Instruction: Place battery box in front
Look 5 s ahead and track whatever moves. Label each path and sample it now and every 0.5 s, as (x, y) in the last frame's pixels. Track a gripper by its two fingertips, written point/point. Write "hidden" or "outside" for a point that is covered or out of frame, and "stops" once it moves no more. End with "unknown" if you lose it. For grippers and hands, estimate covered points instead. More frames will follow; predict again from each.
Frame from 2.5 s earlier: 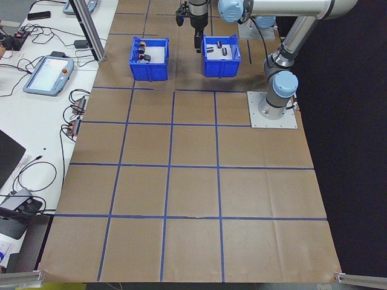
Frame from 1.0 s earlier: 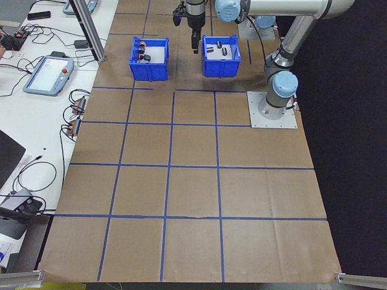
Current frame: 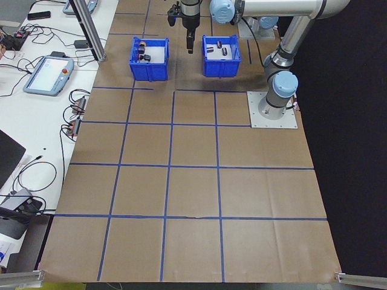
blue bin with push buttons: (149, 59) (149, 59) (149, 59) (149, 59) (149, 59) (149, 59) (149, 59) (151, 58) (148, 47) (145, 35) (141, 23)
left gripper: outside outside (150, 15)/(167, 16) (154, 29)/(171, 30) (157, 41)/(174, 42) (160, 49)/(176, 49) (163, 56)/(178, 56) (165, 52)/(170, 52) (162, 40)/(165, 40) (158, 27)/(162, 26) (155, 13)/(158, 13)
right gripper: (190, 53)/(190, 46) (198, 52)/(193, 43) (205, 50)/(197, 40) (229, 50)/(214, 43) (245, 50)/(227, 45) (247, 49)/(229, 46) (249, 48)/(232, 46) (243, 50)/(232, 48) (240, 51)/(231, 49) (238, 51)/(231, 50) (235, 52)/(231, 51)

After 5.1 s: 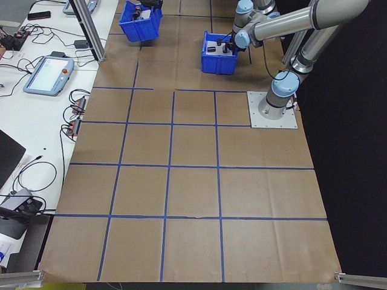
blue bin with push buttons: (141, 21) (152, 11) (163, 2) (168, 1) (173, 1) (180, 1) (186, 2) (192, 14) (196, 26) (199, 36) (201, 45)
blue bin with batteries: (220, 53) (204, 53) (188, 52) (167, 50) (149, 48) (148, 51) (146, 55) stops
left gripper: (154, 11)/(158, 11) outside outside outside outside outside outside (209, 15)/(212, 15) (210, 20)/(213, 21) (213, 29)/(216, 29) (215, 37)/(218, 38)
right gripper: (235, 52)/(231, 51) (221, 50)/(217, 49) (206, 48)/(203, 46) (185, 46)/(181, 44) (167, 45)/(163, 43) (165, 47)/(160, 45) (163, 49)/(158, 48) (168, 46)/(156, 43) (179, 41)/(167, 37) (193, 38)/(187, 32) (205, 36)/(205, 29)

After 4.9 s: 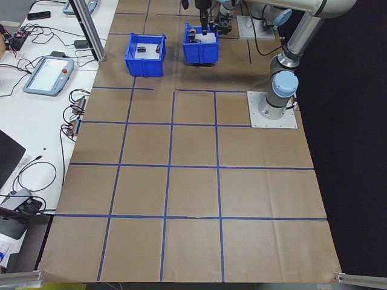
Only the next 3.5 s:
right gripper: (204, 35)/(204, 28) (206, 41)/(206, 34) (207, 46)/(207, 39) (206, 48)/(206, 41) (205, 48)/(205, 41) stops

